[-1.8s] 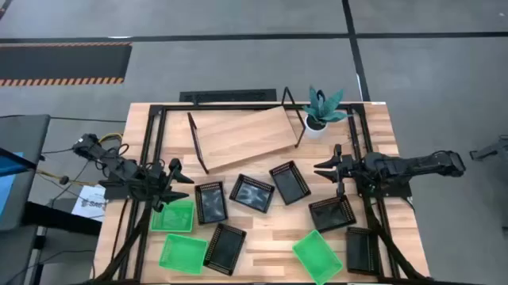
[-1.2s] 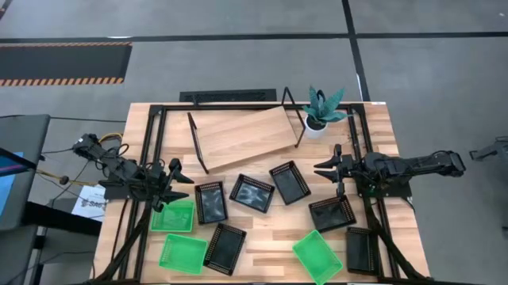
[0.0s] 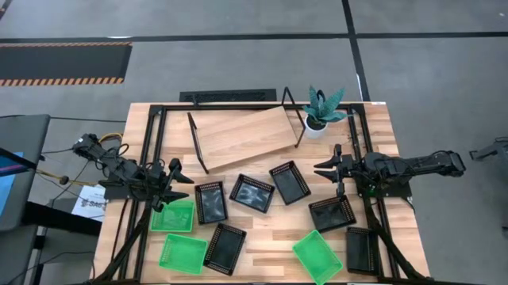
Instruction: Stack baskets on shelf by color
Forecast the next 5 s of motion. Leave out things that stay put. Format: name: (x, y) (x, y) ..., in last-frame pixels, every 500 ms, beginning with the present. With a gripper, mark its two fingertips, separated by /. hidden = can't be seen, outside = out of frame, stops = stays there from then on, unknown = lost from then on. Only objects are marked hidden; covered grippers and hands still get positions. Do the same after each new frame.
black plastic basket: (290, 183) (290, 183) (290, 183) (290, 183) (290, 183) (290, 183) (290, 183) (290, 183) (289, 179) (281, 166) (252, 135)
robot's left gripper: (193, 184)/(188, 195) (192, 175)/(189, 186) (189, 157)/(186, 161) (189, 156)/(186, 160) (189, 160)/(185, 162) (177, 153)/(169, 155) (178, 160)/(179, 163) stops
robot's right gripper: (314, 172)/(313, 166) (314, 172)/(313, 166) (313, 167)/(313, 162) (314, 163)/(314, 159) (317, 157)/(316, 156) (326, 139)/(326, 136) (311, 159)/(315, 156) (295, 181)/(304, 174) (300, 181)/(300, 181) (288, 162)/(288, 162) (260, 129)/(261, 128)

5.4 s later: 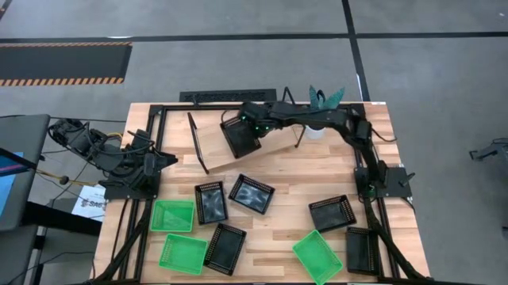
robot's right gripper: (249, 134)/(250, 134) (244, 136)/(250, 133) (255, 166)/(260, 157) (253, 191)/(256, 181) (257, 191)/(258, 187) (251, 200)/(253, 189) (249, 212)/(250, 198) (248, 202)/(249, 188) (252, 203)/(253, 191) (255, 200)/(255, 199) (261, 199)/(261, 196)

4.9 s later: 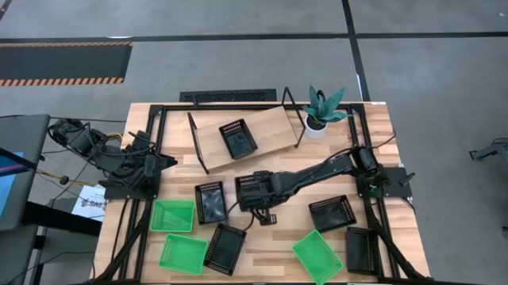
black plastic basket: (255, 190) (264, 190) (263, 190) (263, 190) (273, 188) (257, 159) (244, 130) (239, 130) (235, 134) stops
robot's right gripper: (260, 199)/(259, 196) (256, 212)/(256, 200) (287, 202)/(278, 191) (288, 201)/(278, 192) (287, 208)/(287, 207) (264, 187)/(264, 186) (245, 138)/(245, 138) (241, 149)/(241, 149) (239, 152)/(238, 151) (240, 150)/(239, 147) (242, 146)/(240, 141)

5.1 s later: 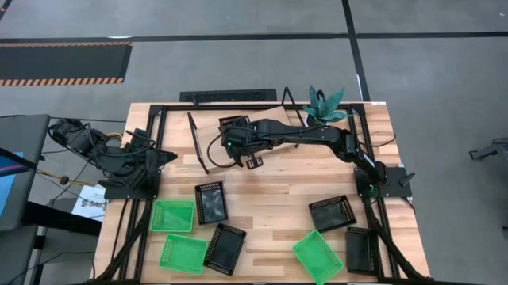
black plastic basket: (332, 214) (332, 214) (332, 214) (332, 214) (332, 214) (332, 214) (310, 191) (272, 161) (246, 134) (240, 129) (238, 129)
robot's right gripper: (242, 146)/(240, 141) (240, 145)/(239, 140) (258, 147)/(259, 141) (297, 185)/(301, 181) (311, 222)/(321, 217) (310, 220)/(317, 216) (297, 201)/(298, 201) (259, 170)/(259, 170) (250, 149)/(250, 148) (247, 149)/(247, 148) (244, 146)/(244, 145)

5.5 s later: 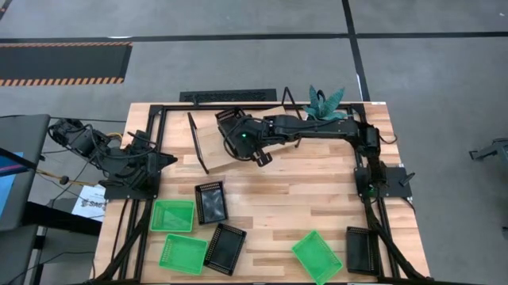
black plastic basket: (238, 137) (238, 137) (238, 137) (238, 137) (238, 137) (238, 137) (236, 137) (231, 138) (228, 138) (222, 138) (221, 138)
black plastic basket: (238, 136) (238, 136) (238, 135) (238, 135) (238, 135) (238, 135) (236, 136) (231, 137) (228, 137) (222, 137) (221, 137)
black plastic basket: (236, 128) (237, 131) (238, 134) (238, 134) (238, 134) (238, 134) (236, 135) (231, 136) (228, 136) (222, 136) (221, 136)
robot's right gripper: (244, 144)/(243, 142) (245, 143)/(243, 139) (246, 142)/(243, 135) (242, 136)/(241, 130) (250, 148)/(250, 142) (258, 126)/(261, 120) (253, 143)/(255, 138) (252, 139)/(254, 134) (242, 135)/(244, 131) (235, 124)/(238, 120) (223, 135)/(224, 131)

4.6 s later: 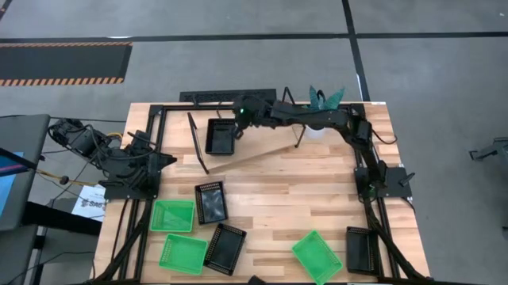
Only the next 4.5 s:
robot's right gripper: (235, 116)/(238, 112) (220, 142)/(221, 137) (226, 155)/(227, 150) (238, 158)/(238, 154) (242, 133)/(244, 128) (243, 131)/(246, 127) (239, 137)/(242, 134) (232, 198)/(232, 192) (232, 232)/(234, 221) (246, 231)/(246, 231)

